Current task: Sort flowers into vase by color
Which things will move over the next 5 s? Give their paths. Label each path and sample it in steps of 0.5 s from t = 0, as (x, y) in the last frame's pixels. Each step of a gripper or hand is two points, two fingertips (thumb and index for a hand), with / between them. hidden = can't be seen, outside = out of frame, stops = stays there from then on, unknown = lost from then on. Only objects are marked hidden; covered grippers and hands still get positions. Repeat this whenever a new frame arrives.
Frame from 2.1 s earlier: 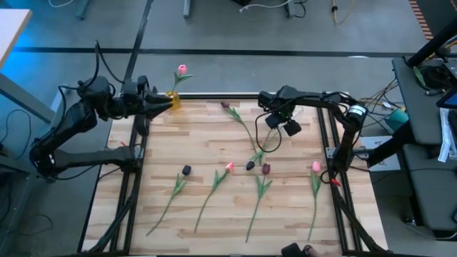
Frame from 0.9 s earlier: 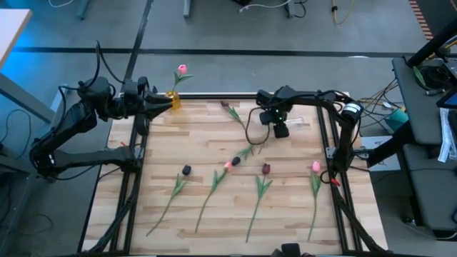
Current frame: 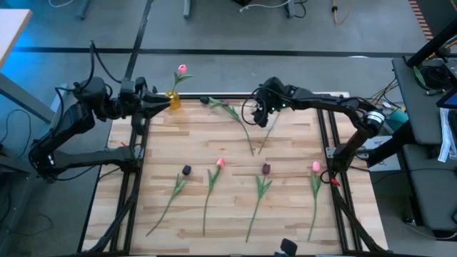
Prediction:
robot's left gripper: (170, 100)/(170, 104) (169, 99)/(169, 102) (168, 97)/(168, 100) (168, 97)/(168, 100) (164, 98)/(164, 101) (161, 98)/(161, 102) (168, 99)/(168, 102) (171, 100)/(171, 103) stops
robot's right gripper: (252, 113)/(255, 107) (273, 102)/(279, 98) (293, 102)/(300, 100) (292, 101)/(301, 100) (286, 99)/(297, 96) (286, 96)/(299, 91) (279, 78)/(291, 68) (246, 100)/(249, 93) (240, 109)/(242, 102) (241, 112)/(242, 106) (242, 109)/(242, 108)

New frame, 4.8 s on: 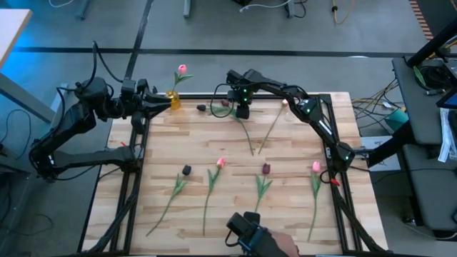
black tulip: (225, 109) (228, 80) (240, 53) (284, 39) (296, 54) (300, 67) (298, 75) (297, 83) stops
hand on the left: outside outside outside outside outside outside outside (21, 184)/(24, 190) (26, 106)/(28, 114) (41, 57)/(46, 65) (61, 18)/(68, 25)
robot's left gripper: (171, 101)/(171, 105) (171, 102)/(171, 105) (169, 102)/(169, 105) (169, 99)/(169, 103) (168, 93)/(168, 97) (168, 93)/(168, 96) (168, 93)/(168, 96) (168, 93)/(168, 96) (169, 95)/(169, 98) (179, 105)/(179, 108) (179, 113)/(179, 116)
robot's right gripper: (242, 112)/(242, 109) (242, 96)/(242, 96) (253, 67)/(253, 67) (288, 61)/(288, 61) (297, 76)/(297, 76) (297, 83)/(297, 83) (294, 86)/(298, 85) (294, 84)/(301, 82) (299, 83)/(309, 78) (273, 101)/(276, 98) (242, 119)/(246, 115)

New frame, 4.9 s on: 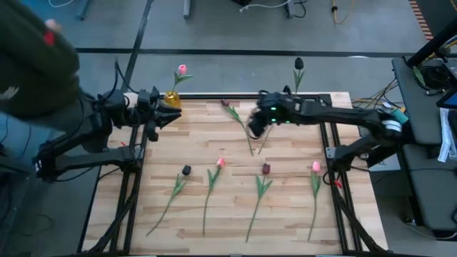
dark purple tulip: (239, 123) (239, 123) (239, 123) (237, 121) (240, 106) (274, 91) (303, 81) (298, 80) (298, 79) (296, 79) (292, 82)
hand on the left: (51, 21)/(59, 29) (88, 8)/(91, 16) (91, 4)/(99, 9) outside outside outside outside outside outside outside outside
robot's left gripper: (181, 112)/(181, 115) (176, 115)/(176, 118) (176, 115)/(176, 118) (176, 115)/(176, 118) (176, 115)/(176, 118) (179, 114)/(179, 117) (178, 109)/(179, 112) (176, 107)/(177, 110) stops
robot's right gripper: (251, 117)/(253, 115) (234, 119)/(241, 114) (237, 123)/(242, 119) (239, 121)/(239, 121) (240, 104)/(240, 104) (279, 91)/(279, 91) (304, 77)/(305, 76) (302, 74)/(302, 74) (303, 72)/(303, 72) (301, 76)/(302, 76) (297, 84)/(302, 82)

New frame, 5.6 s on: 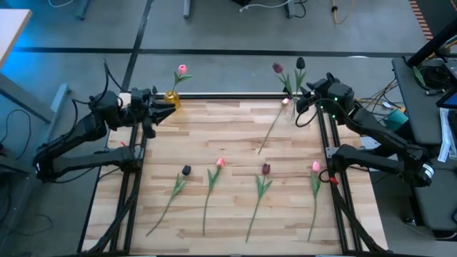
pale pink leafless tulip: (273, 124) (273, 124) (273, 124) (273, 124) (273, 124) (273, 125) (253, 112) (233, 98) (224, 90) (223, 90) (219, 91)
robot's left gripper: (176, 106)/(176, 109) (187, 110)/(188, 113) (187, 118)/(187, 120) (185, 119)/(185, 122) (183, 119)/(184, 122) (183, 120)/(183, 122) (182, 118)/(182, 120) (187, 102)/(187, 104) (211, 82)/(210, 87) (224, 76)/(223, 81) (220, 77)/(220, 77)
robot's right gripper: (300, 87)/(306, 84) (300, 103)/(300, 103) (279, 124)/(279, 123) (270, 133)/(276, 134) (273, 122)/(278, 124) (275, 121)/(276, 121) (256, 112)/(256, 112) (236, 104)/(236, 104) (226, 94)/(226, 94) stops

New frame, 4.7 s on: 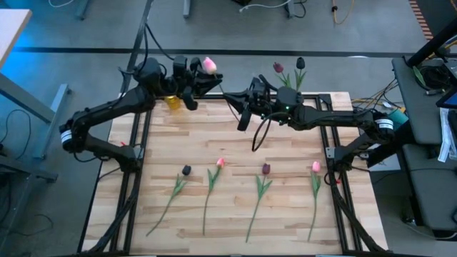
pale pink leafless tulip: (223, 91) (216, 91) (159, 71) (156, 72) (157, 71) (158, 69) (158, 70) (161, 73) (165, 79) (170, 85) (175, 89)
robot's left gripper: (222, 77)/(221, 80) (214, 76)/(214, 76) (163, 60)/(163, 60) (154, 58)/(154, 58) (155, 52)/(155, 52) (156, 53)/(156, 53) (155, 54)/(155, 54) (156, 56)/(156, 56) (162, 61)/(164, 62) (155, 73)/(165, 77) (151, 82)/(159, 87)
robot's right gripper: (225, 94)/(225, 94) (223, 99)/(226, 93) (224, 97)/(229, 88) (224, 97)/(229, 88) (225, 95)/(230, 86) (225, 94)/(230, 85) (226, 92)/(231, 83) (226, 90)/(232, 81) (226, 90)/(232, 82) (227, 91)/(233, 83) (232, 100)/(238, 93)

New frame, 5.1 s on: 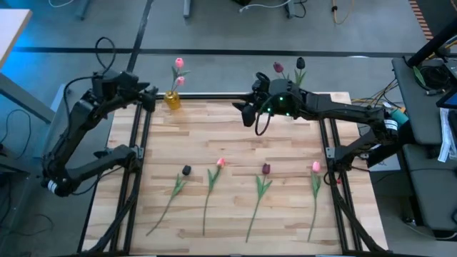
dark purple tulip: (259, 198) (259, 198) (259, 198) (259, 198) (262, 177) (268, 143) (276, 113) (288, 91) (297, 75) (297, 83) (299, 87)
robot's left gripper: (150, 85)/(158, 90) (153, 99)/(155, 101) (149, 103)/(149, 103) (150, 106)/(150, 106) (148, 106)/(148, 106) (147, 104)/(147, 104) (147, 102)/(147, 102) (147, 99)/(147, 99) (148, 97)/(148, 97) (150, 97)/(150, 97) (154, 96)/(154, 96)
robot's right gripper: (234, 103)/(239, 97) (246, 142)/(248, 142) (261, 177)/(267, 176) (259, 188)/(270, 188) (259, 190)/(264, 190) (256, 161)/(257, 161) (285, 90)/(285, 90) (298, 64)/(299, 63) (297, 67)/(297, 67) (295, 78)/(298, 75) (300, 80)/(307, 76)

